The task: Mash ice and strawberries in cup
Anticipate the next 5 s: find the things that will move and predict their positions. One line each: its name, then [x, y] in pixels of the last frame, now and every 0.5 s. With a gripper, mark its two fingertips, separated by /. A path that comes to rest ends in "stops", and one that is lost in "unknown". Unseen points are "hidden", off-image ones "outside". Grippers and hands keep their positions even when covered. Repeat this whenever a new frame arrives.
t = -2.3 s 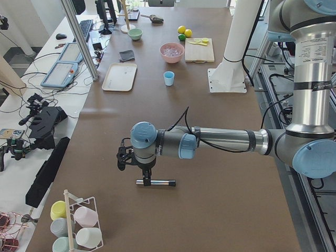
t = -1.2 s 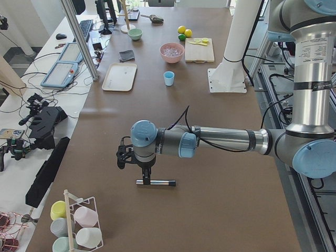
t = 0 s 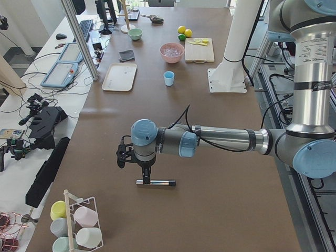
robot's right gripper: [160, 2]/outside [160, 2]/outside [159, 6]/[160, 2] [158, 15]/[157, 12] [159, 26]/[158, 22] [162, 37]/[159, 32] [166, 46]/[162, 41] [169, 51]/[165, 46] [169, 52]/[165, 46] [169, 53]/[165, 47] [168, 53]/[167, 50]

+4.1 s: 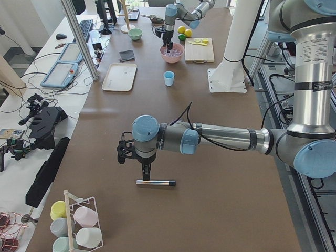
clear ice cube: [169, 52] [168, 51] [167, 51] [166, 50] [166, 56] [165, 61] [165, 66] [167, 70] [169, 74] hidden hidden
robot's right gripper: [169, 53]/[165, 47] [169, 53]/[166, 49] [168, 53]/[166, 50] [166, 51]/[165, 49] [163, 50]/[162, 49] [162, 58]/[161, 56] [165, 67]/[164, 65] [168, 73]/[168, 71] [168, 74]/[167, 71] [169, 70]/[168, 64] [167, 58]/[166, 51]

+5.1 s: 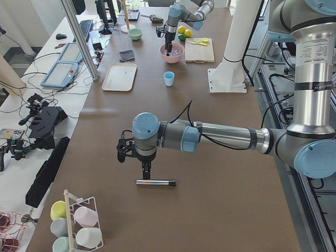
clear ice cube: [177, 54] [177, 54] [177, 54] [177, 54] [177, 54] [176, 53] [176, 53] [174, 53] [171, 54] [169, 57] [168, 63]
robot's right gripper: [168, 56]/[166, 50] [172, 53]/[170, 46] [175, 54]/[173, 48] [178, 56]/[176, 50] [177, 56]/[176, 50] [177, 55]/[175, 51] [176, 53]/[175, 51] [174, 50]/[174, 48] [172, 51]/[171, 49] [169, 59]/[168, 57] [167, 69]/[167, 67]

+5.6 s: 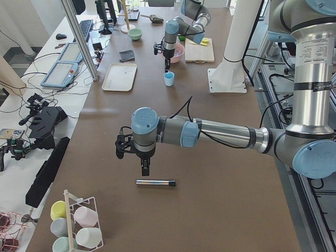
robot's right gripper: [166, 72]/[166, 70] [169, 74]/[169, 69] [170, 70]/[169, 63] [168, 56]/[167, 50] [169, 54]/[168, 47] [170, 55]/[170, 48] [171, 56]/[170, 50] stops

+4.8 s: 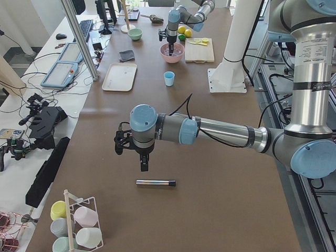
clear ice cube: [171, 55] [167, 57] [164, 58] [164, 63] [166, 68] [166, 71] hidden hidden hidden hidden hidden
robot's right gripper: [170, 55]/[170, 54] [169, 53]/[169, 51] [164, 58]/[164, 57] [164, 68]/[164, 66] [165, 72]/[165, 71] [167, 72]/[167, 70] [169, 71]/[169, 65] [169, 61]/[168, 55] [163, 48]/[161, 42] [159, 29]/[156, 23] [157, 14]/[153, 10]

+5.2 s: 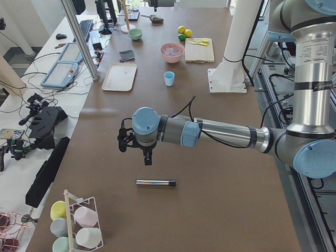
robot's left gripper: [148, 159]/[148, 140] [148, 159]/[147, 140] [149, 154]/[148, 136] [149, 151]/[148, 133] [150, 150]/[151, 134] [152, 142]/[153, 126] [152, 145]/[153, 129] [156, 139]/[157, 124] [162, 135]/[163, 123] [168, 137]/[169, 124] [172, 138]/[173, 127]
robot's right gripper: [156, 11]/[153, 6] [153, 5]/[151, 1] [153, 2]/outside [152, 1]/outside [152, 0]/outside outside outside outside outside outside outside

